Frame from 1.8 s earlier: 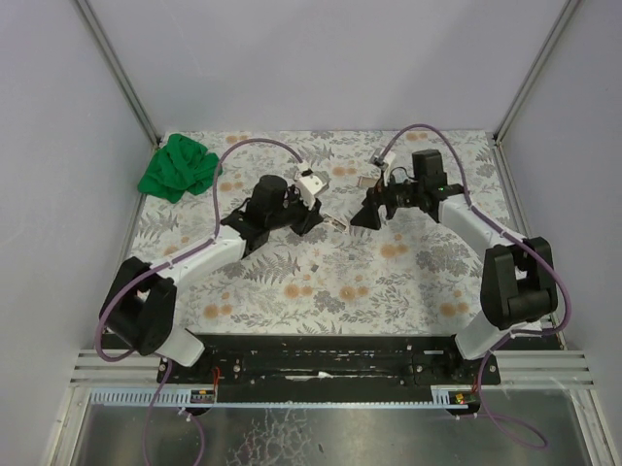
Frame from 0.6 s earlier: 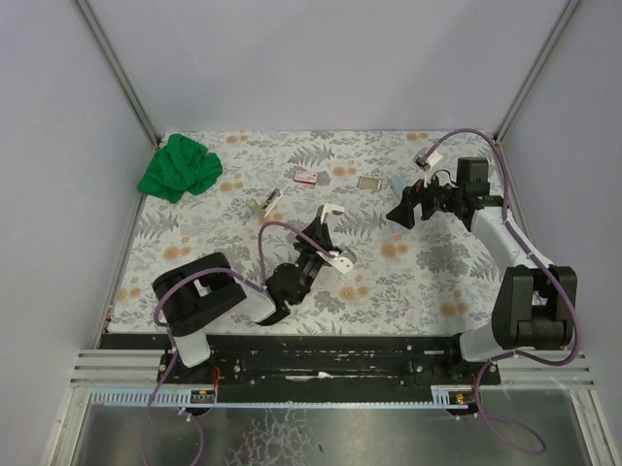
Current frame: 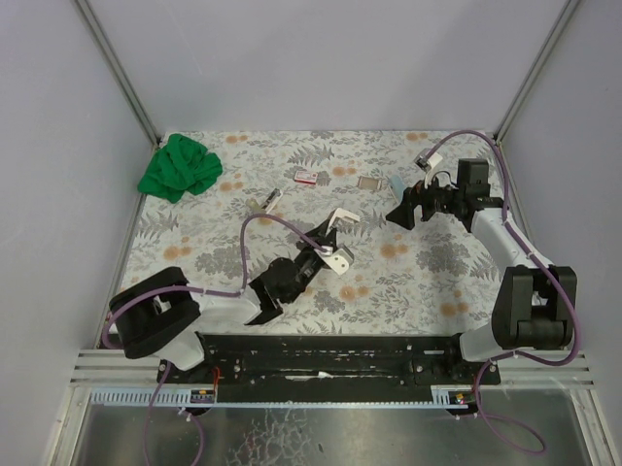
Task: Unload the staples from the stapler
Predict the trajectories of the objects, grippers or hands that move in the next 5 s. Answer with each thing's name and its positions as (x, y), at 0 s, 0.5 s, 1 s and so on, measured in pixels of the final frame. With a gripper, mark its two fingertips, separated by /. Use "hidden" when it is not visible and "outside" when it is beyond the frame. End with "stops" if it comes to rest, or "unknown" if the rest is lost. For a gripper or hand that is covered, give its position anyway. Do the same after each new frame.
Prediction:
small white stapler: (343, 217) (341, 221) (340, 226) (338, 227) (335, 227) (332, 227) (331, 227) (331, 228) (330, 229) (329, 226) (327, 215)
robot's left gripper: (329, 225)/(333, 229) (326, 229)/(330, 233) (328, 217)/(332, 221) (321, 217)/(325, 219) (318, 222)/(321, 222) (321, 221)/(323, 220) (322, 221)/(325, 220) (322, 222)/(324, 222) (321, 223)/(324, 222) (312, 220)/(325, 215) (302, 186)/(315, 189)
robot's right gripper: (387, 216)/(403, 201) (385, 222)/(399, 204) (375, 237)/(385, 209) (366, 235)/(375, 203) (352, 242)/(359, 211) (345, 242)/(351, 215) (345, 239)/(349, 219) (344, 234)/(346, 225) (344, 234)/(346, 225) (344, 231)/(345, 223) (339, 220)/(340, 212)

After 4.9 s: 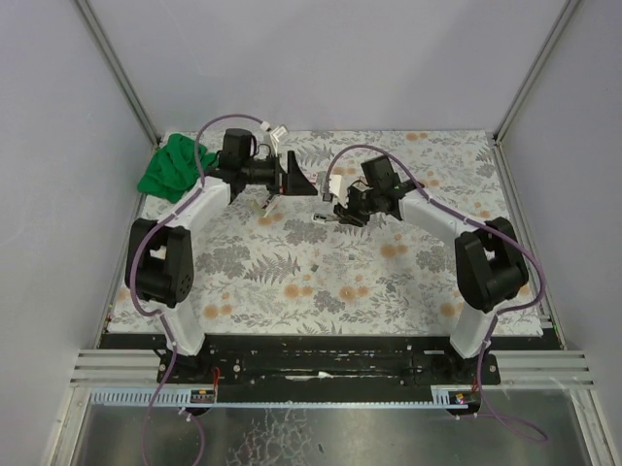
small white stapler: (327, 218) (329, 190) (333, 191) (337, 192) stops
robot's left gripper: (304, 190)/(317, 191) (265, 178)/(280, 187) (252, 203)/(266, 214) (252, 205)/(265, 214) (252, 206)/(264, 214) (252, 206)/(263, 214) (251, 208)/(263, 216) (251, 210)/(263, 217) (251, 210)/(263, 216) (251, 210)/(263, 216) (251, 204)/(265, 209)
robot's right gripper: (340, 222)/(341, 214) (343, 193)/(344, 186) (350, 194)/(350, 187) (349, 192)/(349, 185) (349, 193)/(349, 186) (347, 194)/(348, 176) (357, 175)/(370, 153) (377, 168)/(397, 154) (386, 180)/(400, 171) (390, 183)/(396, 179) (388, 176)/(395, 171)

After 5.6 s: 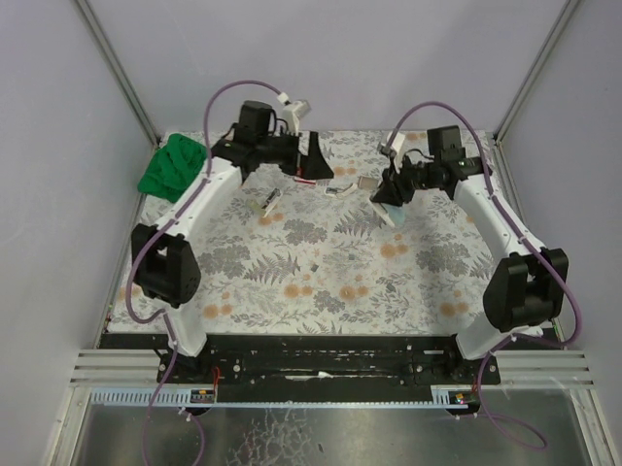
robot's left gripper: (313, 168)/(333, 174) (336, 188)/(357, 192) (344, 195)/(364, 199) (347, 202)/(366, 207) (344, 209)/(361, 214) (338, 210)/(355, 213) (333, 205)/(351, 206) (341, 189)/(355, 185) (357, 195)/(364, 191) (359, 199)/(363, 196) (362, 202)/(364, 201)
robot's right gripper: (373, 198)/(377, 190) (370, 209)/(371, 199) (370, 210)/(371, 200) (370, 211)/(372, 201) (373, 203)/(375, 192) (376, 195)/(380, 185) (379, 187)/(383, 177) (382, 190)/(386, 180) (375, 195)/(379, 185) (373, 198)/(378, 187) (371, 199)/(375, 189)

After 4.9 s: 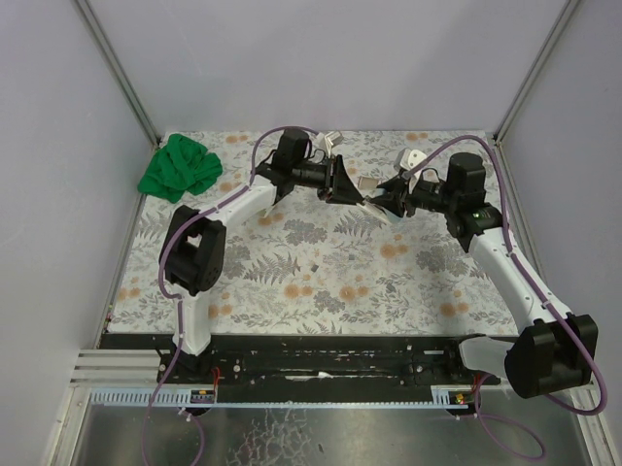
light blue stapler: (382, 206) (379, 203) (371, 198) (363, 194) (356, 194) (352, 196) stops
robot's left gripper: (361, 202)/(364, 200) (364, 202)/(364, 202) (351, 191)/(351, 191) (349, 185)/(349, 186) (343, 190)/(343, 190) (335, 190)/(336, 190) (325, 180)/(325, 180) (322, 180)/(322, 180) (328, 186)/(328, 186) (329, 188)/(329, 188) (332, 191)/(332, 191)
robot's right gripper: (372, 199)/(376, 188) (370, 201)/(374, 191) (363, 196)/(382, 175) (349, 185)/(372, 183) (350, 192)/(374, 189) (357, 198)/(377, 195) (376, 204)/(391, 202) (376, 201)/(387, 198) (364, 202)/(375, 188) (365, 208)/(375, 189) (366, 200)/(369, 193)

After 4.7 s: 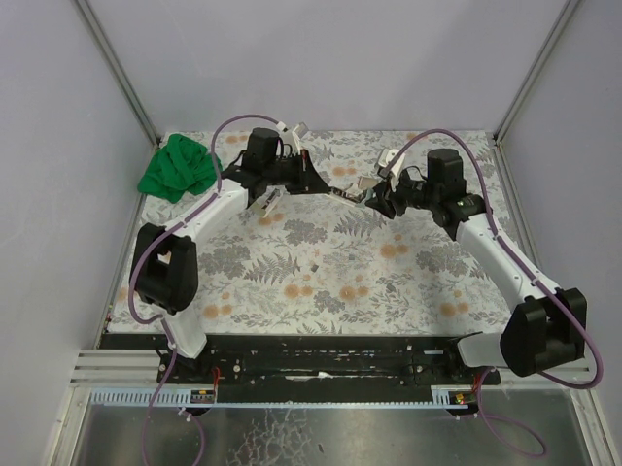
light blue stapler: (351, 197) (350, 199) (353, 199) (354, 203) (354, 206) (350, 206) (346, 206) (345, 203) (347, 206) (365, 202) (370, 196)
robot's left gripper: (330, 190)/(331, 190) (329, 194)/(330, 194) (335, 193)/(335, 193) (342, 198)/(343, 198) (347, 201)/(347, 201) (340, 195)/(341, 195) (329, 196)/(329, 196) (325, 195)/(327, 193) (316, 190)/(322, 183) (305, 181)/(316, 173) (300, 180)/(317, 177)
robot's right gripper: (366, 203)/(372, 190) (366, 202)/(369, 195) (364, 203)/(367, 195) (353, 212)/(357, 200) (345, 214)/(349, 202) (350, 212)/(354, 201) (352, 213)/(357, 202) (354, 193)/(359, 183) (356, 197)/(361, 188) (368, 202)/(376, 193) (378, 192)/(386, 184)

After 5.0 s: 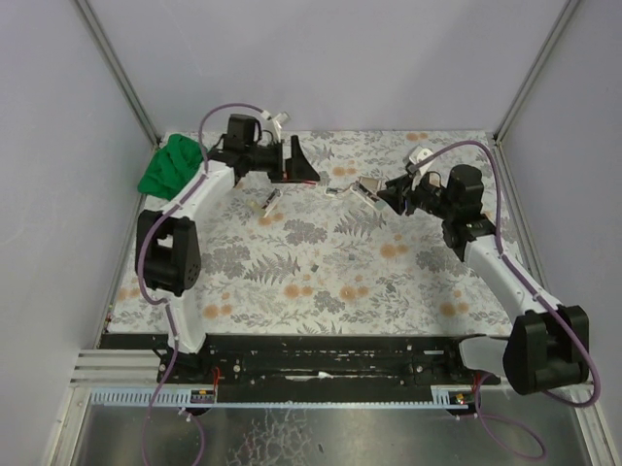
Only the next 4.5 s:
light blue stapler: (370, 195) (378, 186) (403, 182) (408, 182) stops
robot's left gripper: (304, 180)/(320, 178) (315, 186)/(330, 182) (265, 182)/(281, 183) (229, 211)/(241, 210) (228, 216)/(242, 215) stops
robot's right gripper: (378, 192)/(385, 184) (386, 187)/(394, 179) (408, 179)/(418, 174) (417, 176)/(426, 172) (416, 176)/(425, 173) (415, 178)/(424, 175) stops

